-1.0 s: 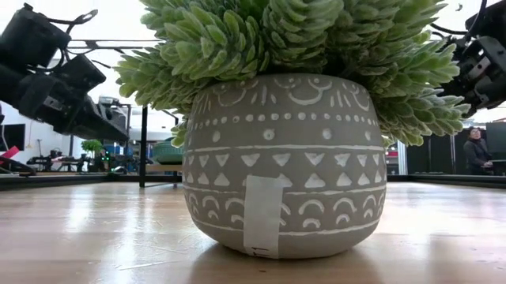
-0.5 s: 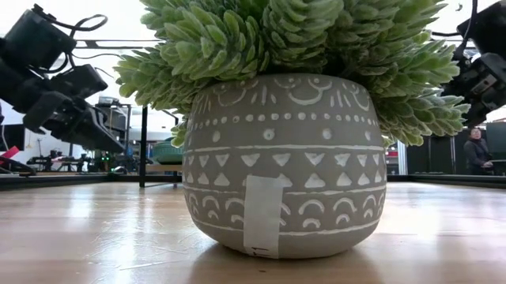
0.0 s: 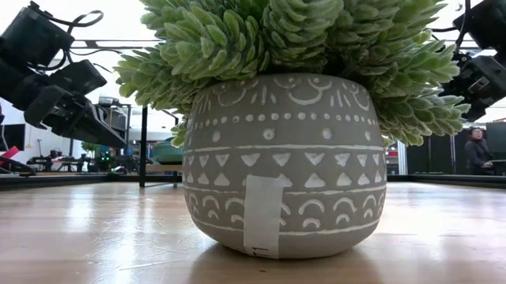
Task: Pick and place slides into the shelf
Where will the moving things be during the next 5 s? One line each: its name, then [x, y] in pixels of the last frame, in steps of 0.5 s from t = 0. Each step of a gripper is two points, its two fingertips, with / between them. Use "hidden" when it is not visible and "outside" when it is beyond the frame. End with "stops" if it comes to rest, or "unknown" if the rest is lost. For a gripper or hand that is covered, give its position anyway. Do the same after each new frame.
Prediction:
left gripper: [125, 147]/[126, 144] [126, 146]/[127, 143] [125, 149]/[126, 146] [124, 153]/[124, 149] [122, 159]/[118, 156] [120, 167]/[112, 165] [120, 171]/[114, 167] [117, 174]/[116, 168] [116, 178]/[117, 171] [116, 182]/[118, 175] [116, 186]/[118, 179]
right gripper: [416, 133]/[411, 129] [412, 122]/[407, 118] stops

